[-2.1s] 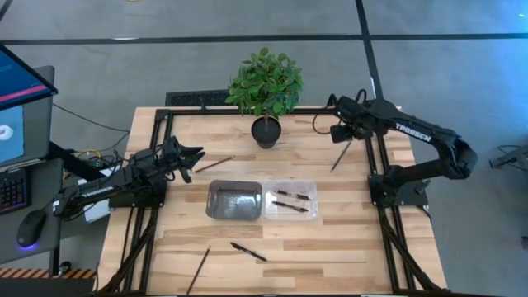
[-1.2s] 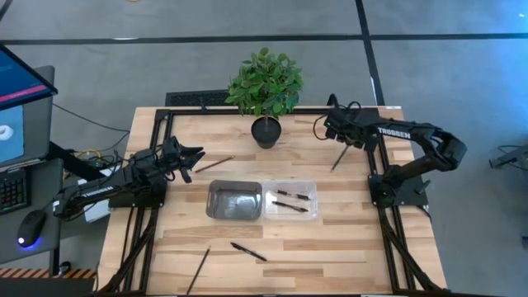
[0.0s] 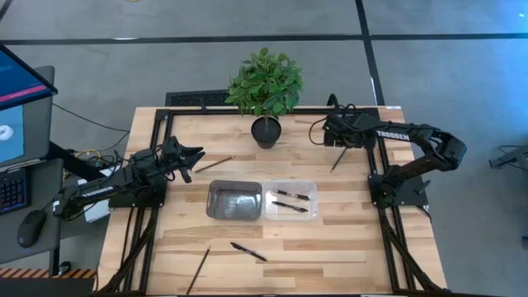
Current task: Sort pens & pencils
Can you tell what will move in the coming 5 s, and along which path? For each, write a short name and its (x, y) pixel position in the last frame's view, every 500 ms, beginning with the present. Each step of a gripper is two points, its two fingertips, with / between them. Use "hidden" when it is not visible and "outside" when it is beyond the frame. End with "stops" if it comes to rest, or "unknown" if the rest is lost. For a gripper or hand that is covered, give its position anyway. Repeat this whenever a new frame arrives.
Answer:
green pencil: (341, 156) (341, 156) (341, 156) (341, 156) (341, 156) (341, 156) (341, 156) (341, 156) (341, 156) hidden (328, 137)
robot's right gripper: (342, 142)/(350, 142) (339, 144)/(346, 140) (324, 132)/(330, 126) (306, 109)/(312, 102) (329, 146)/(329, 138) (339, 146)/(342, 139) (349, 148)/(350, 140) (346, 150)/(347, 143) (345, 154)/(345, 149) (342, 156)/(342, 151) (340, 156)/(342, 151)

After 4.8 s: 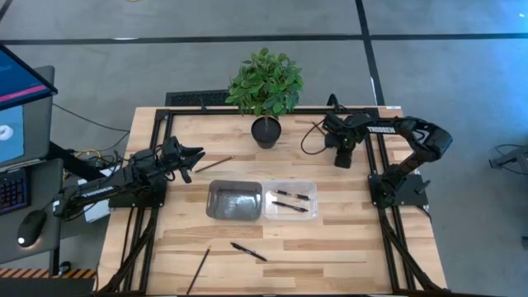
robot's right gripper: (341, 156)/(342, 151) (339, 156)/(341, 151) (335, 155)/(338, 150) (329, 151)/(332, 147) (329, 152)/(333, 148) (329, 152)/(333, 149) (329, 152)/(333, 149) (329, 152)/(334, 149) (329, 152)/(334, 150) (329, 149)/(334, 147) (327, 147)/(333, 146)

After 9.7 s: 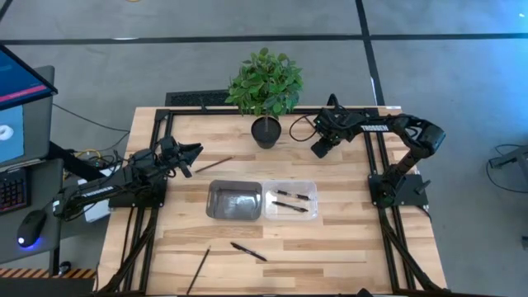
green pencil: (323, 134) (323, 134) (323, 134) (319, 135) (319, 135) (321, 137) (323, 140) (318, 152) (289, 172) (259, 185) (249, 192)
robot's right gripper: (324, 145)/(327, 142) (325, 146)/(328, 143) (325, 146)/(328, 143) (326, 145)/(328, 144) (326, 145)/(327, 144) (327, 146)/(329, 145) (332, 149)/(334, 148) (334, 167)/(335, 165) (305, 187)/(305, 185) (277, 195)/(277, 193) (258, 207)/(258, 204)

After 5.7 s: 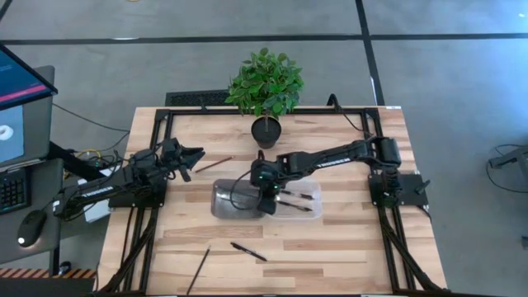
robot's left gripper: (204, 149)/(205, 152) (204, 149)/(205, 152) (204, 149)/(205, 152) (204, 149)/(205, 152) (206, 154)/(207, 157) (206, 154)/(207, 157) (206, 154)/(207, 157) (206, 153)/(206, 157) (202, 149)/(204, 152) (205, 151)/(207, 154) (206, 163)/(207, 167)
robot's right gripper: (259, 200)/(259, 197) (259, 199)/(260, 197) (259, 200)/(260, 197) (256, 199)/(258, 191) (280, 168)/(282, 158) (304, 159)/(307, 148) (310, 169)/(312, 160) (315, 169)/(317, 161) stops

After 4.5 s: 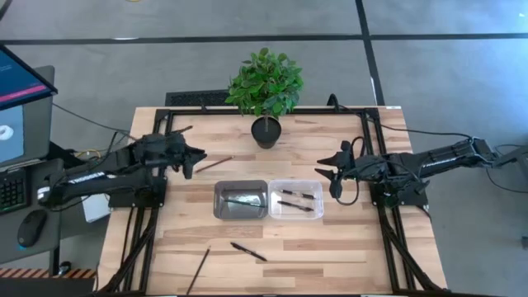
robot's left gripper: (205, 151)/(207, 154) (206, 163)/(207, 167) (200, 170)/(202, 173) (199, 165)/(202, 168) (198, 163)/(201, 166) (196, 167)/(199, 171) (193, 169)/(196, 172) (196, 166)/(199, 169) stops

